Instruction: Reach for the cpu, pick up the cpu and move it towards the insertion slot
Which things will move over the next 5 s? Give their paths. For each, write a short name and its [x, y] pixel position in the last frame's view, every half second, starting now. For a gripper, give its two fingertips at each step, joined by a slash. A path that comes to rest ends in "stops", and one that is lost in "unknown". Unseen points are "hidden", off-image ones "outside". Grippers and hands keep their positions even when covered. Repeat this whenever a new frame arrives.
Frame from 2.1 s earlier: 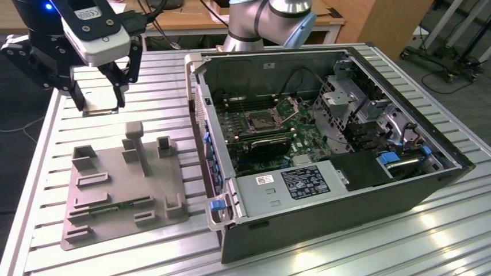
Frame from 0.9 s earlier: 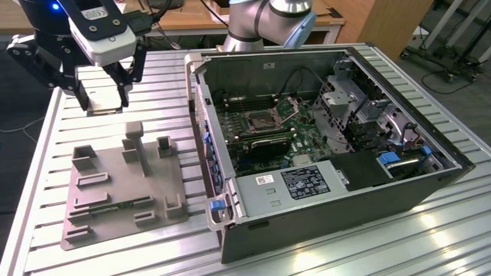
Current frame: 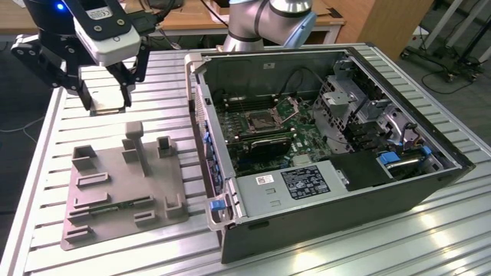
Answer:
square CPU chip: [107, 102] [109, 101] [111, 101] [113, 101] [114, 101] [115, 100] [117, 100] [118, 100] stops
gripper: [155, 139]/[124, 143] [156, 139]/[125, 143] [158, 139]/[127, 143] [159, 138]/[128, 143] [160, 138]/[130, 142] [162, 138]/[131, 142] [163, 138]/[132, 142] stops

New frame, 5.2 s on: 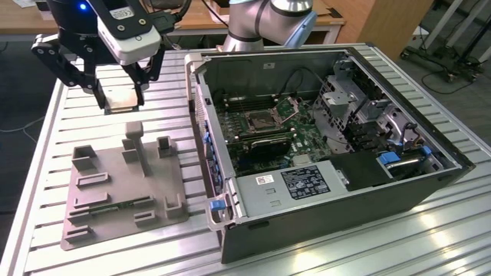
square CPU chip: [121, 100] [122, 100] [124, 100] [128, 99] [134, 99] [140, 98] [144, 98] [147, 97] [150, 97] [153, 97] [156, 97]
gripper: [166, 138]/[136, 142] [167, 137]/[137, 141] [169, 137]/[139, 141] [174, 136]/[144, 140] [179, 136]/[149, 140] [183, 135]/[154, 139] [186, 135]/[157, 139] [189, 134]/[160, 138] [191, 134]/[163, 138] [194, 134]/[166, 137] [197, 133]/[168, 137]

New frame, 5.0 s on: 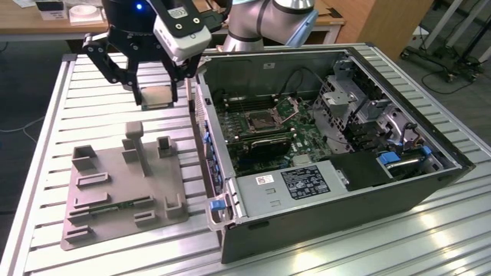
square CPU chip: [156, 97] [159, 97] [162, 96] [164, 96] [166, 96] [167, 95] [169, 95] [170, 95] stops
gripper: [197, 133]/[168, 137] [199, 133]/[171, 137] [202, 133]/[174, 136] [204, 132]/[176, 136] [206, 132]/[178, 136] [207, 132]/[179, 136] [208, 132]/[181, 135] [209, 132]/[182, 135] stops

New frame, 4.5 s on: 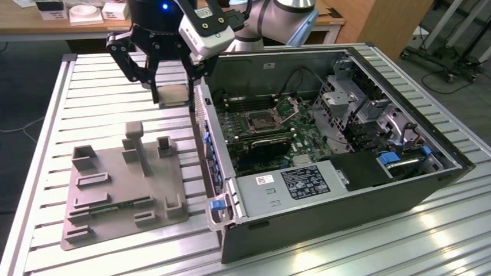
square CPU chip: [173, 95] [174, 95] [175, 95] [176, 95] [178, 95] [180, 94] [182, 94] [184, 94] [186, 94] [190, 94] [193, 93]
gripper: [212, 131]/[184, 135] [212, 131]/[185, 135] [213, 131]/[185, 135] [214, 131]/[186, 135] [215, 131]/[188, 134] [217, 130]/[190, 134] [219, 130]/[192, 134] [221, 130]/[194, 134] [223, 130]/[196, 133] [225, 129]/[199, 133] [230, 129]/[203, 132]

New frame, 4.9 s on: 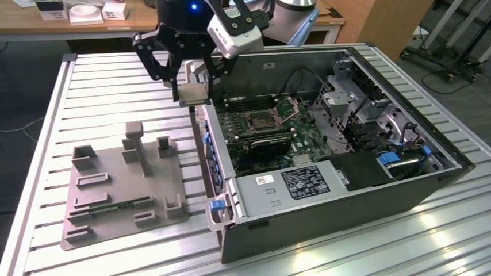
square CPU chip: [193, 94] [196, 93] [200, 93] [203, 93] [206, 92] [210, 92] [215, 92] [223, 90] [232, 89] [239, 88] [246, 88]
gripper: [228, 129]/[202, 133] [232, 129]/[205, 132] [234, 128]/[208, 132] [237, 128]/[211, 131] [239, 128]/[214, 131] [243, 127]/[217, 131] [248, 127]/[223, 130] [255, 125]/[230, 128] [262, 124]/[237, 127] [269, 123]/[245, 126] [275, 121]/[252, 125]

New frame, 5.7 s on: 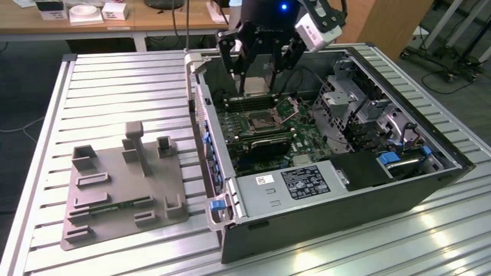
square CPU chip: [255, 87] [259, 86] [259, 86] [257, 83] [256, 79] [260, 77] [262, 75] [264, 73] [266, 72] stops
gripper: [284, 120]/[260, 123] [287, 120]/[264, 123] [287, 120]/[264, 123] [285, 116]/[262, 119] [283, 112]/[260, 115] [285, 109]/[263, 112] [289, 107]/[267, 109] [291, 105]/[269, 107] [292, 103]/[271, 106] [294, 101]/[273, 104] [295, 100]/[274, 102]

